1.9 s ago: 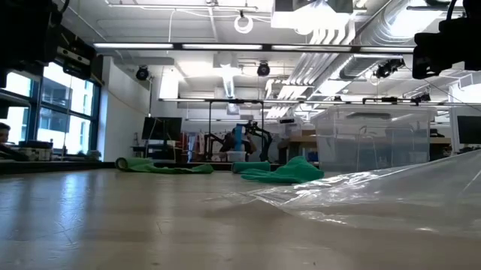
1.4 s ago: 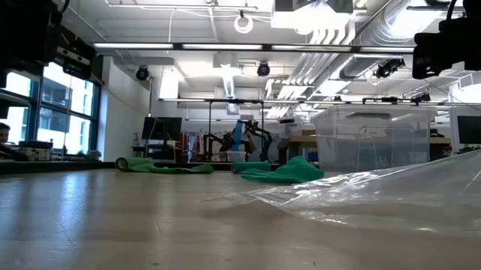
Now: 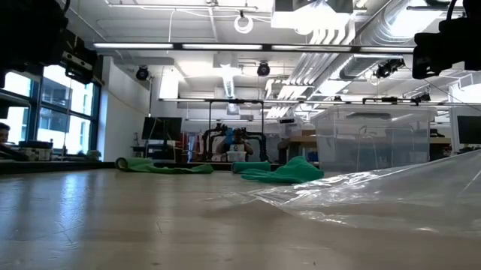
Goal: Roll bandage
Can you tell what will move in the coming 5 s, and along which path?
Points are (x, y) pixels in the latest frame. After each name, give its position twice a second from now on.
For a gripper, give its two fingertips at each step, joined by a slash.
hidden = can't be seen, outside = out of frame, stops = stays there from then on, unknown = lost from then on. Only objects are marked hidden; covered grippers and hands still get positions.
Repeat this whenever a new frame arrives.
robot's left gripper: (61, 22)/(61, 22) (113, 49)/(113, 49) (122, 57)/(122, 57) (127, 62)/(127, 62) (128, 70)/(128, 70) (128, 71)/(128, 70) (130, 80)/(130, 80) (131, 82)/(131, 82) (131, 81)/(131, 81) (132, 79)/(132, 79) (137, 94)/(137, 94)
robot's right gripper: (441, 27)/(417, 38) (431, 32)/(413, 32) outside outside/(373, 12) (320, 17)/(319, 32) (258, 32)/(260, 43) (238, 84)/(241, 87) (251, 130)/(256, 134) (258, 153)/(266, 156) (259, 162)/(265, 166) (253, 161)/(255, 163)

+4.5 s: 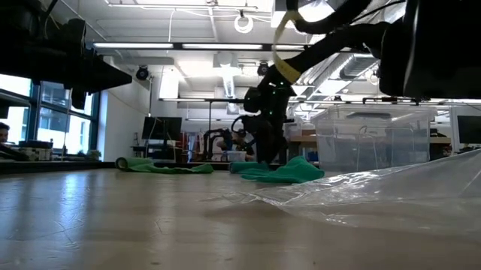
dark green bandage: (279, 171) (274, 171) (271, 171) (269, 170) (271, 171) (271, 171) (271, 171) (248, 130) (225, 90) (208, 65) (223, 61)
robot's left gripper: (132, 79)/(132, 79) (137, 94)/(137, 94) (149, 101)/(149, 101) (152, 120)/(155, 118) (160, 114)/(163, 111) (161, 113)/(164, 110) (165, 106)/(167, 103) (179, 74)/(182, 72) (188, 1)/outside outside outside
robot's right gripper: (259, 162)/(265, 166) (253, 161)/(255, 163) (249, 158)/(249, 158) (252, 157)/(254, 158) (238, 153)/(238, 154) (234, 156)/(231, 158) (239, 166)/(237, 167) (239, 137)/(239, 137) (243, 32)/(243, 32) outside outside

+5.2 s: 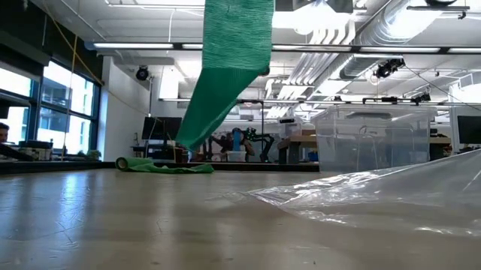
dark green bandage: (228, 60) (231, 59) (233, 59) (233, 56) (227, 50) (222, 46) (213, 44) (205, 42) (197, 43) (189, 45) (242, 149)

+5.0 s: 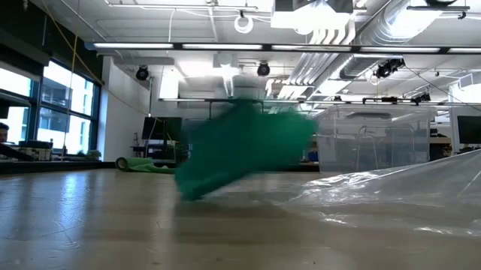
dark green bandage: (242, 149) (253, 155) (265, 161) (274, 167) (274, 168) (274, 169) (274, 171) (274, 173) (278, 136) (248, 77) (250, 59)
robot's left gripper: outside (189, 26)/(186, 17) (222, 123)/(221, 122) (223, 161)/(221, 163) (225, 160)/(223, 161) (232, 149)/(224, 161) (224, 171)/(220, 183) (222, 172)/(220, 179) (226, 106)/(227, 106) (207, 6)/outside outside
robot's right gripper: outside (276, 36)/(272, 49) (262, 138)/(260, 143) (269, 159)/(266, 161) (270, 177)/(267, 176) (262, 167)/(262, 174) (259, 164)/(259, 171) (262, 140)/(261, 149) (306, 76)/(302, 83) (314, 64)/(312, 67) (297, 92)/(296, 102)

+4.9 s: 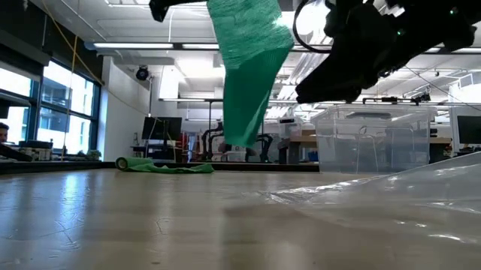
dark green bandage: (250, 62) (251, 49) (252, 37) (251, 36) (250, 43) (268, 47) (268, 54) (206, 56) (163, 45) (224, 67) (235, 85)
robot's right gripper: (296, 92)/(296, 101) (277, 57)/(279, 66) (269, 57)/(267, 61) (258, 45)/(260, 48) (269, 83)/(269, 83) (299, 146)/(299, 146) (301, 67)/(301, 67) (292, 101)/(289, 124) (282, 69)/(283, 81) outside outside

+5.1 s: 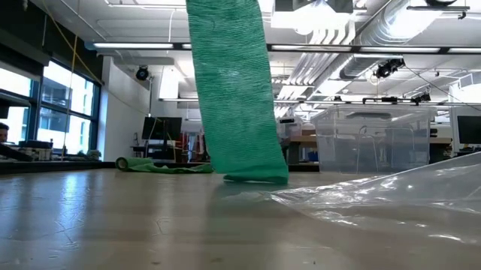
dark green bandage: (236, 89) (241, 89) (281, 76) (296, 76) (239, 102) (252, 96) (252, 96) (253, 96) stops

